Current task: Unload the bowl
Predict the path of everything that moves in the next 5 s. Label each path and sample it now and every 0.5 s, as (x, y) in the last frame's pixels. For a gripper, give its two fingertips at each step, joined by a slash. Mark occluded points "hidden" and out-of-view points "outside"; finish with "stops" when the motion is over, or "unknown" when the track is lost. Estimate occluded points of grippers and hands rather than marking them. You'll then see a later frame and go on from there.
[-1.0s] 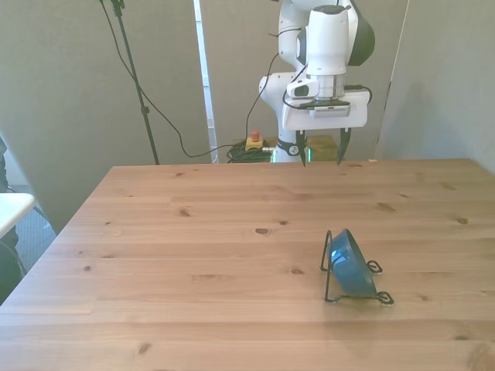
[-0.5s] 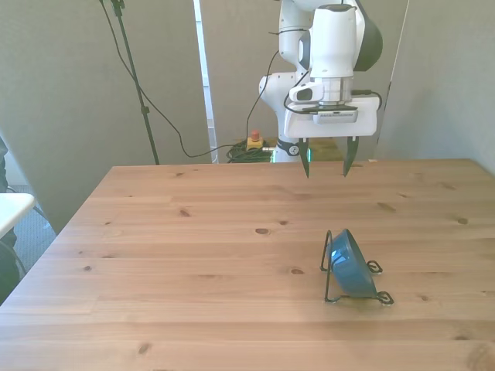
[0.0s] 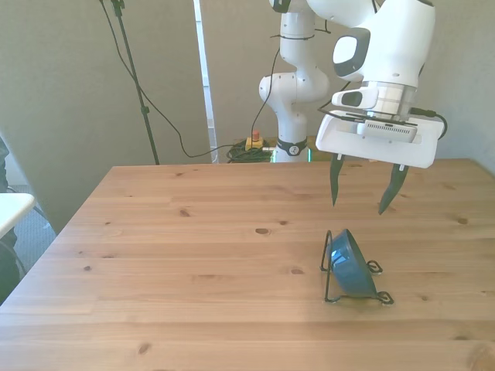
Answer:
blue bowl: (353, 266) (353, 266) (353, 266) (353, 266) (353, 266) (353, 266) (352, 265) (369, 254) (398, 225) (360, 198) (318, 210)
gripper: (336, 202)/(379, 210) (345, 211)/(389, 229) (333, 216)/(372, 240) (322, 223)/(360, 248) (329, 229)/(354, 245) (336, 233)/(345, 239) (339, 235)/(339, 235) (340, 226)/(340, 226) (374, 201)/(374, 201) (318, 183)/(318, 183) (286, 201)/(286, 201)

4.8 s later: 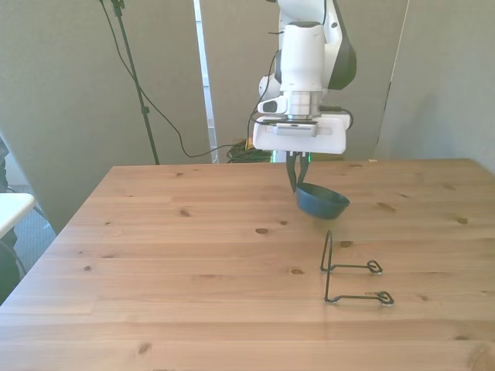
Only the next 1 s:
blue bowl: (322, 201) (312, 223) (310, 225)
gripper: (292, 191)/(292, 191) (284, 216)/(284, 216) (283, 219)/(283, 219)

